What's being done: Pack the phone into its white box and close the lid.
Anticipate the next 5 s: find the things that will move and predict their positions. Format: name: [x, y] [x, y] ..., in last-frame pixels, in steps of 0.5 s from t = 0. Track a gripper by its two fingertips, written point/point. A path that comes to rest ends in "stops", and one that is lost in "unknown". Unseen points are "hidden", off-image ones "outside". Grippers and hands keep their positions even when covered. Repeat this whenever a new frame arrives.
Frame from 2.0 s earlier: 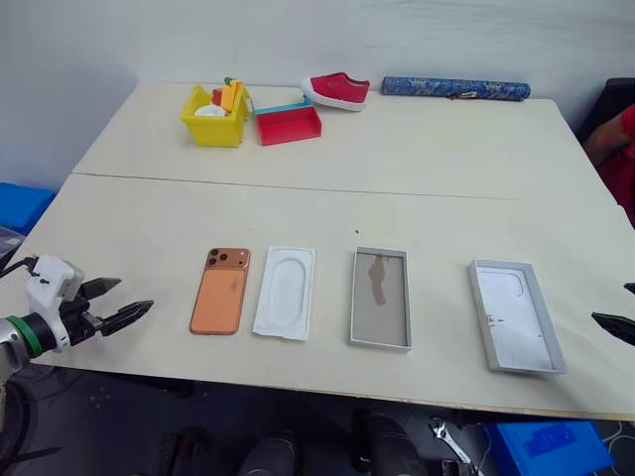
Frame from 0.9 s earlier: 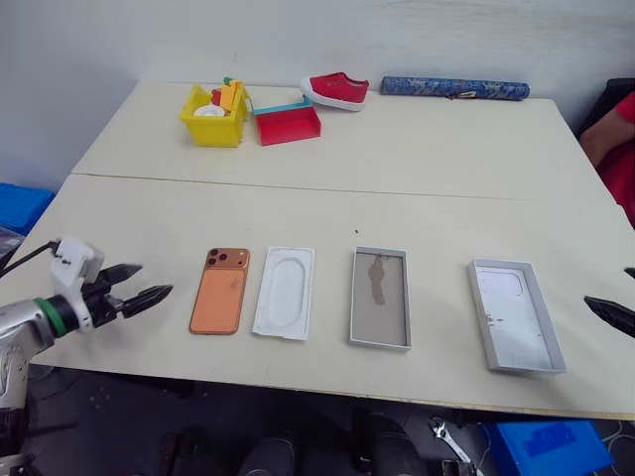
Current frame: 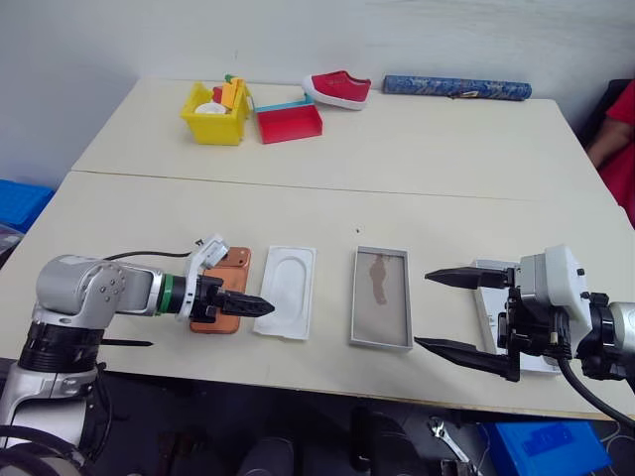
white insert tray: [286, 292] [289, 291] [296, 291] [287, 278] [299, 276] [340, 285] [376, 294] [396, 301] [398, 304] [395, 305] [393, 306]
white box base with grey interior: [381, 298] [383, 298] [384, 298] [382, 298] [384, 304] [390, 316] [394, 312] stops
left gripper: [270, 311]/[276, 308] [272, 310]/[282, 307] [276, 308]/[281, 305] [264, 295]/[266, 293] [273, 293]/[276, 291] [313, 300]/[316, 298] [351, 308]/[353, 306] [372, 314]/[375, 313] [375, 312]/[382, 310] [373, 307]/[387, 303] [367, 299]/[386, 294]
right gripper: [425, 276]/[414, 339] [426, 278]/[415, 341] [426, 289]/[415, 351] [405, 312]/[401, 369] [383, 344]/[383, 358] [386, 362]/[385, 376] [399, 341]/[396, 378] [451, 311]/[437, 364] [460, 301]/[443, 358] [454, 300]/[437, 356] [449, 298]/[433, 354]

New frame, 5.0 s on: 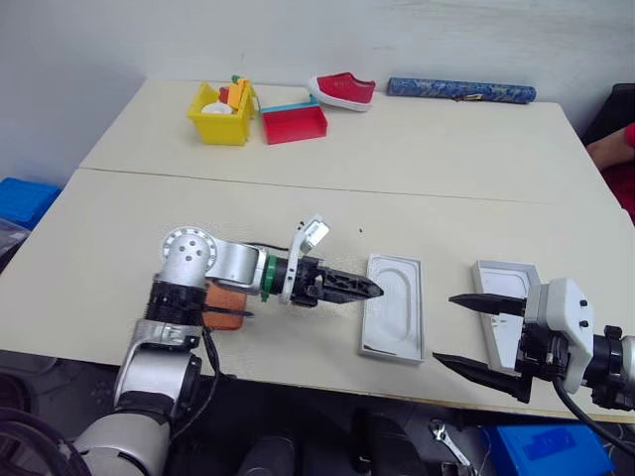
orange phone: [224, 288] [222, 288] [220, 288] [237, 289] [255, 290] [262, 292] [246, 297] [230, 303] [226, 304] [249, 294] [247, 289]
white insert tray: [393, 306] [392, 306] [391, 305] [394, 308] [398, 310] [397, 311] [382, 307] [368, 304] [364, 302] [388, 307] [388, 307]
white box base with grey interior: [393, 310] [392, 310] [391, 309] [394, 311] [398, 313] [397, 314] [382, 310] [368, 307] [364, 305] [388, 310] [388, 310]
white box lid with phone picture: [519, 317] [518, 316] [517, 315] [520, 317] [524, 319] [522, 318] [504, 309] [486, 299] [481, 297] [515, 314] [515, 314]
left gripper: [365, 297]/[384, 293] [267, 304]/[279, 300] [188, 307]/[195, 304] [212, 304]/[221, 300] [236, 300]/[248, 296] [247, 299]/[261, 294] [222, 309]/[239, 300] [197, 318]/[218, 306] [167, 335]/[190, 321] [223, 311]/[241, 302] [260, 303]/[272, 299]
right gripper: [449, 298]/[433, 354] [396, 294]/[387, 329] [335, 297]/[335, 303] [317, 296]/[317, 302] [299, 295]/[299, 300] [287, 294]/[287, 298] [283, 296]/[283, 300] [278, 298]/[278, 302] [271, 301]/[271, 305] stops

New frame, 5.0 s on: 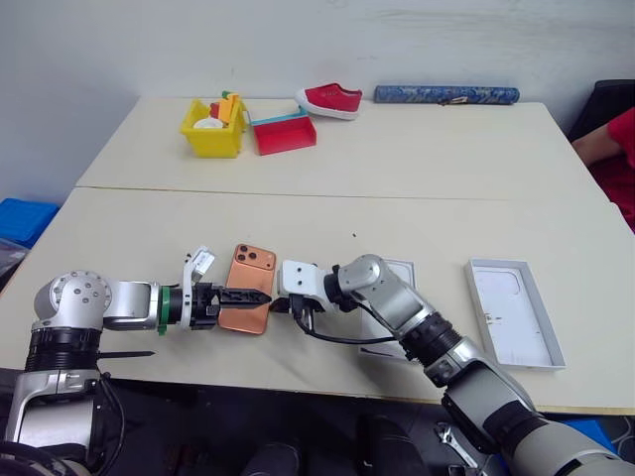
orange phone: [247, 289] [247, 292] [286, 290] [369, 294] [393, 303] [392, 305] [392, 305] [388, 303] [389, 304] [392, 304] [394, 308]
white box lid with phone picture: [515, 314] [502, 307] [502, 307] [510, 312] [518, 317] stops
left gripper: [260, 303]/[272, 299] [257, 320]/[263, 318] [292, 324]/[298, 322] [372, 329]/[379, 328] [398, 338]/[405, 338] [401, 334]/[410, 333] [399, 331]/[426, 332] [396, 333]/[420, 335] [402, 342]/[415, 343] [404, 343]/[408, 344] [370, 325]/[374, 325]
right gripper: [269, 305]/[269, 309] [273, 292]/[273, 299] [331, 272]/[325, 296] [452, 282]/[431, 333] stops

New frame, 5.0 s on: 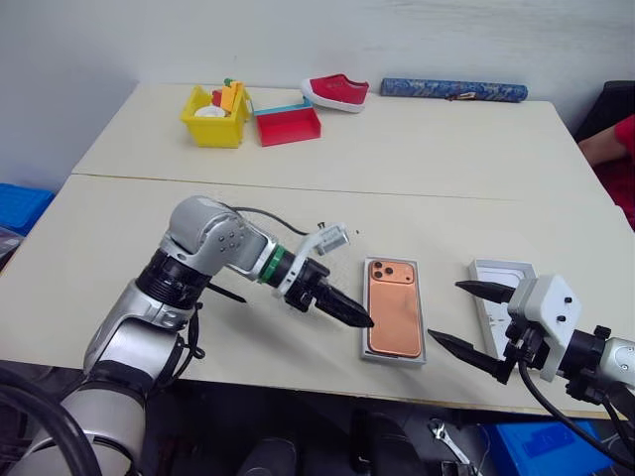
white box lid with phone picture: [516, 316] [521, 318] [515, 316] [503, 310] [401, 287] [331, 265] [354, 292] [369, 300] [380, 306] [387, 312] [394, 317]
left gripper: [370, 325]/[374, 325] [338, 263]/[340, 303] [350, 248]/[346, 301] [340, 248]/[340, 299] [320, 254]/[321, 302] [304, 253]/[307, 299] [314, 272]/[316, 297] [347, 284]/[348, 291] [355, 288]/[356, 291] [353, 292]/[354, 295] [352, 296]/[352, 300]
right gripper: [454, 284]/[428, 330] [487, 295]/[444, 321] [494, 300]/[456, 311] [476, 299]/[466, 307] [389, 289]/[385, 283] [324, 251]/[321, 244] [350, 278]/[348, 272] [368, 290]/[362, 280] [389, 310]/[383, 301] [398, 342]/[394, 339] [407, 374]/[406, 377]

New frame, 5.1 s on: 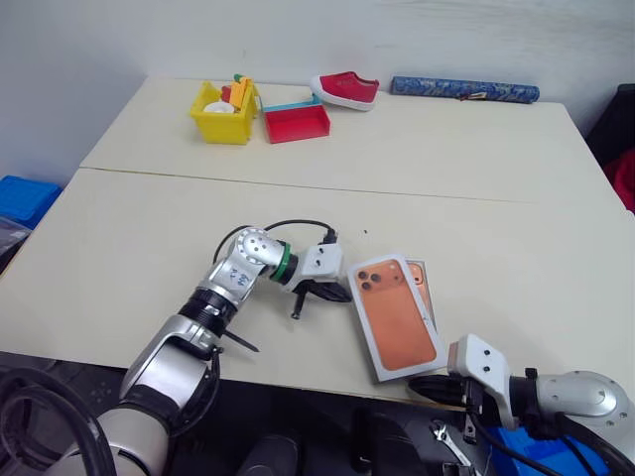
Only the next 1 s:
white box lid with phone picture: [396, 318] [405, 311] [408, 307]
left gripper: [351, 297]/[351, 300] [364, 283]/[364, 286] [383, 270]/[383, 274]
right gripper: [409, 381]/[408, 385] [405, 370]/[404, 374] [412, 349]/[411, 353]

